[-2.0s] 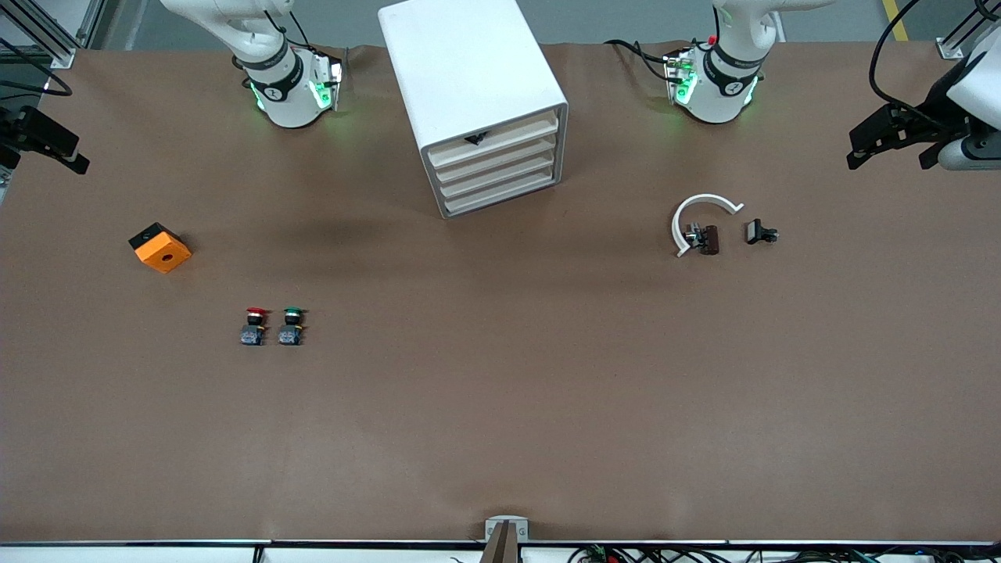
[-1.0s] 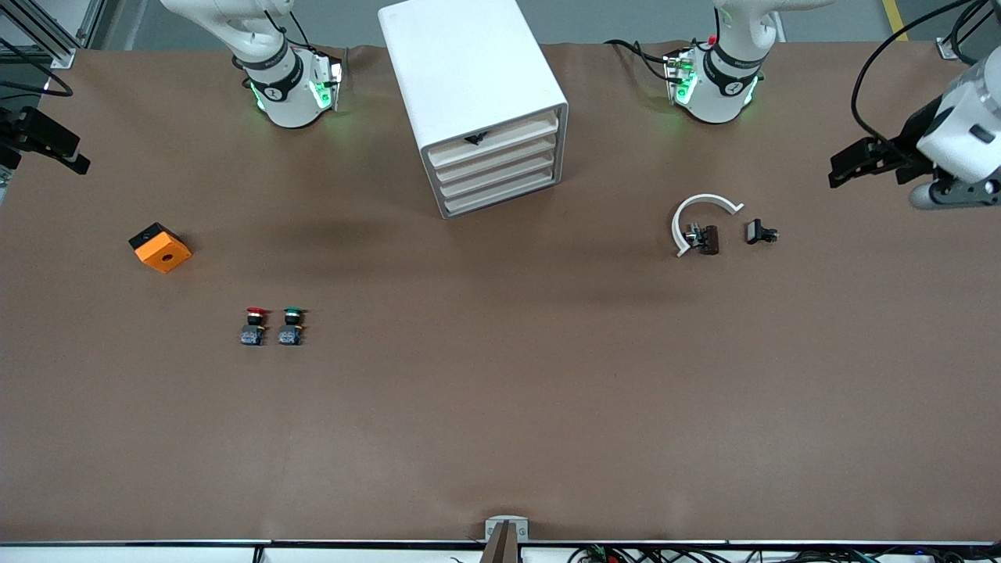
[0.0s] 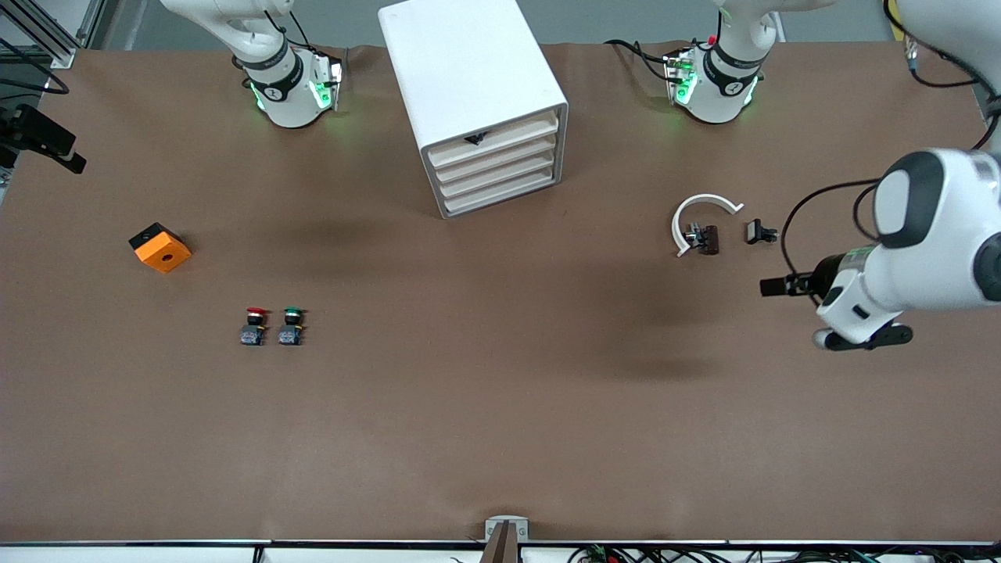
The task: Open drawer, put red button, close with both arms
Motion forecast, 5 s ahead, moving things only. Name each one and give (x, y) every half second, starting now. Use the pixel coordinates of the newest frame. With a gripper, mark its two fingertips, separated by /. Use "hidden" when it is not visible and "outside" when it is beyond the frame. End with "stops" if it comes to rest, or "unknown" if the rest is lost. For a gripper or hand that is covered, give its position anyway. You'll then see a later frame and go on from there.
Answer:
robot's left gripper: (764, 288)/(812, 283) (710, 324)/(753, 311) (674, 319)/(708, 291) (654, 283)/(681, 245) (638, 253)/(654, 212) (601, 231)/(610, 193) (562, 214)/(572, 180) (537, 195)/(544, 166) (526, 172)/(529, 155) (523, 158)/(525, 144) (520, 145)/(520, 141)
robot's right gripper: (15, 162)/(81, 168) (18, 169)/(82, 176) (58, 210)/(116, 216) (76, 232)/(132, 237) (114, 259)/(165, 266) (155, 285)/(201, 291) (177, 297)/(220, 304) (203, 316)/(243, 323) (222, 333)/(260, 340) (227, 336)/(264, 343) (237, 330)/(264, 335)

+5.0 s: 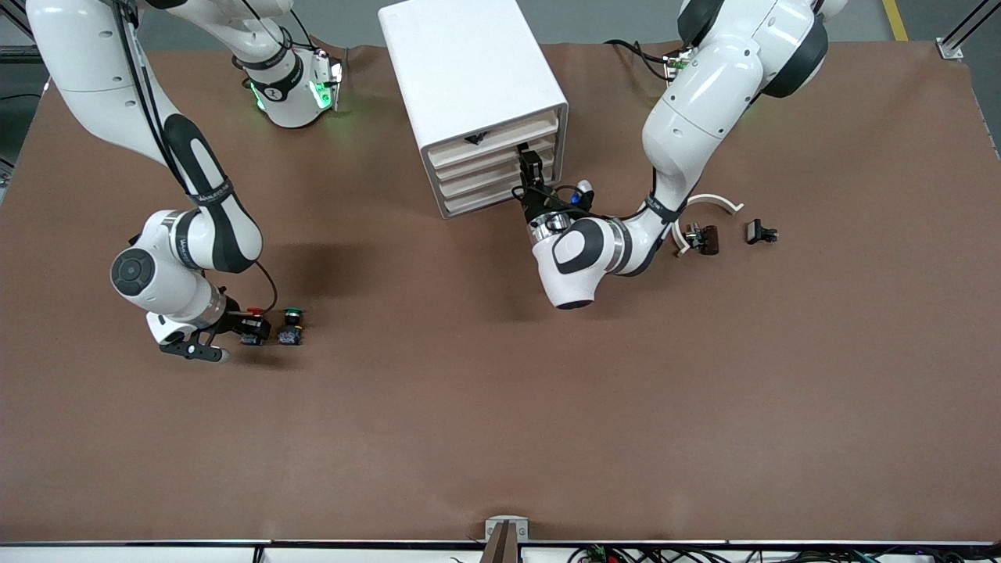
red push button: (253, 327) (249, 323) (251, 314) (307, 278) (369, 242) (420, 218) (455, 199) (484, 179) (500, 170) (510, 173) (509, 183)
white cabinet drawer: (490, 147) (491, 150) (493, 155) (497, 161) (500, 166) (502, 170) stops
robot's left gripper: (520, 145)/(520, 141) (520, 146)/(521, 142) (527, 159)/(528, 155) (534, 170)/(534, 166) (537, 176)/(537, 172) (541, 183)/(542, 179) (545, 188)/(546, 184) (557, 189)/(557, 184) (567, 201)/(569, 181) (571, 206)/(573, 182) (590, 213)/(597, 178)
robot's right gripper: (239, 330)/(263, 334) (241, 330)/(257, 333) (242, 318)/(259, 324) (290, 272)/(306, 283) (360, 240)/(375, 253) (407, 221)/(422, 234) (445, 201)/(459, 214) (474, 180)/(488, 193) (490, 171)/(503, 184) (501, 174)/(514, 187) (499, 181)/(512, 194)

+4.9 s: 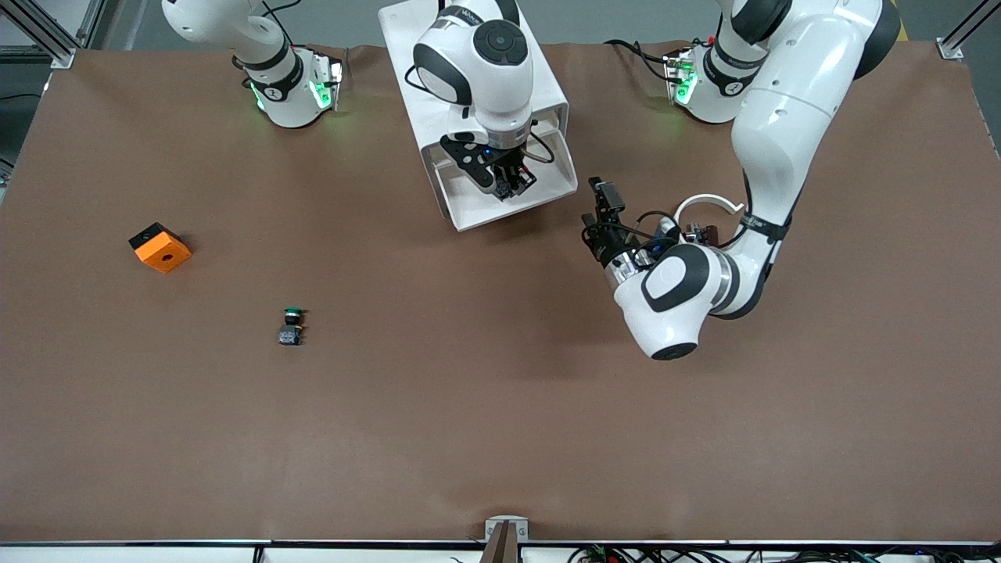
white cabinet drawer: (504, 175) (504, 175) (504, 175) (504, 175) (504, 175) (503, 175) (502, 173) (500, 171) (497, 164) (494, 156) (492, 151)
robot's left gripper: (584, 212)/(590, 179) (610, 227)/(625, 187) (600, 244)/(625, 203) (572, 263)/(606, 229) (534, 264)/(572, 239) (504, 246)/(545, 229) (490, 241)/(531, 228) (482, 233)/(523, 222) (474, 223)/(514, 211) (466, 211)/(505, 197) (456, 193)/(494, 179)
robot's right gripper: (500, 181)/(512, 193) (491, 173)/(518, 199) (471, 181)/(504, 210) (392, 210)/(432, 239) (288, 230)/(335, 252) (166, 235)/(221, 243) (75, 238)/(134, 239) (28, 221)/(91, 223) (16, 218)/(82, 220) (4, 214)/(70, 222) (13, 211)/(77, 221)

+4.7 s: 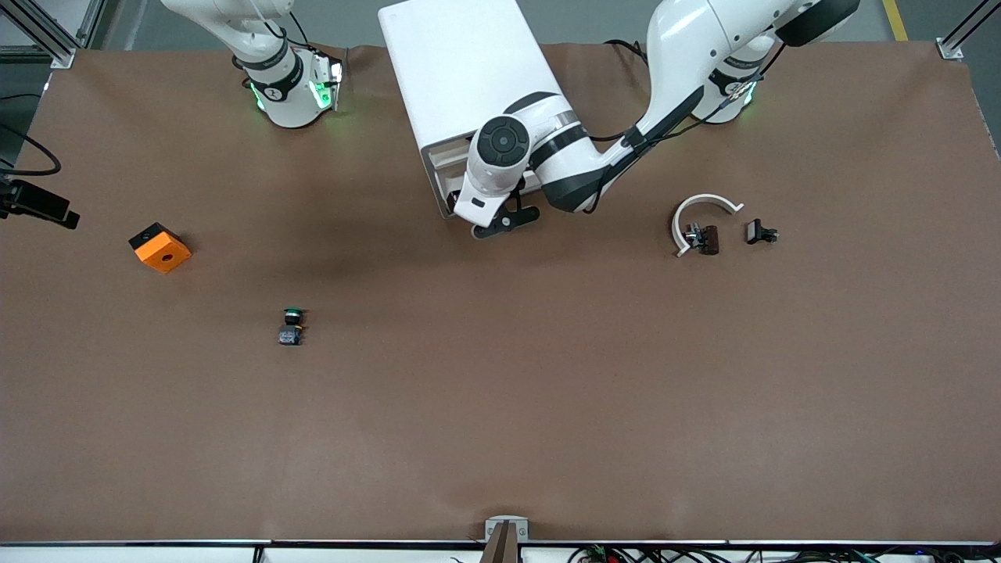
robot's left gripper: (463, 206)/(502, 192) (454, 190)/(492, 175) (451, 187)/(488, 170) (451, 189)/(489, 172) (454, 192)/(492, 174) (495, 234)/(533, 214) (581, 268)/(622, 243) (665, 273)/(710, 249) (730, 277)/(779, 255) (787, 264)/(842, 247) (842, 234)/(901, 222)
robot's right gripper: (9, 212)/(73, 222) (23, 214)/(83, 222) (20, 210)/(78, 218) (9, 181)/(69, 188) (3, 175)/(66, 180) outside/(64, 180) (4, 170)/(69, 176) stops

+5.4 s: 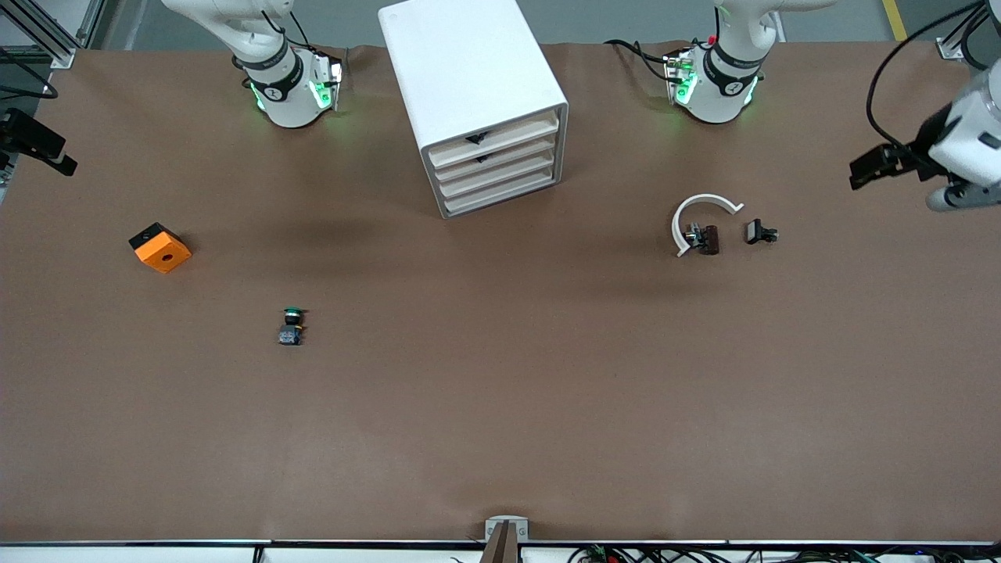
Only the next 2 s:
robot's left gripper: (854, 184)/(916, 176) (845, 165)/(909, 159) (861, 173)/(929, 169) (863, 188)/(931, 185) (859, 175)/(926, 172)

